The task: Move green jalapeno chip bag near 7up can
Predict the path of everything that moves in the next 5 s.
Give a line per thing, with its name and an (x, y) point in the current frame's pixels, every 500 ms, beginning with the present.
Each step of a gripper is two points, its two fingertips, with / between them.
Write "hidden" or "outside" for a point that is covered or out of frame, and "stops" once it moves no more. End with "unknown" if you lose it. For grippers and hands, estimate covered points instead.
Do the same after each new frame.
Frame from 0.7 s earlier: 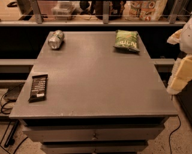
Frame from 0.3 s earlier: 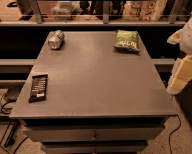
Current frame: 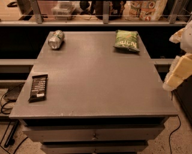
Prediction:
robot gripper: (167, 88)/(166, 81) (157, 76)/(158, 68) (152, 70)/(154, 63) (149, 67)/(151, 60) (139, 59)/(141, 53) (130, 50)/(132, 45) (128, 48)/(129, 42) (123, 46)/(125, 41) (120, 46)/(122, 40) (118, 46)/(120, 41) (115, 48)/(118, 42)

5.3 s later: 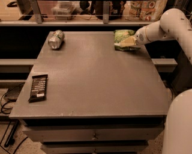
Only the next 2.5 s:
green chip bag: (126, 40) (121, 35) (109, 29) (94, 29) (81, 32) (79, 44)
robot gripper: (117, 45)/(119, 42) (114, 38)/(115, 36) (104, 31)/(104, 29) (89, 32)/(89, 30) (77, 35)/(77, 33) (73, 39)/(75, 34)

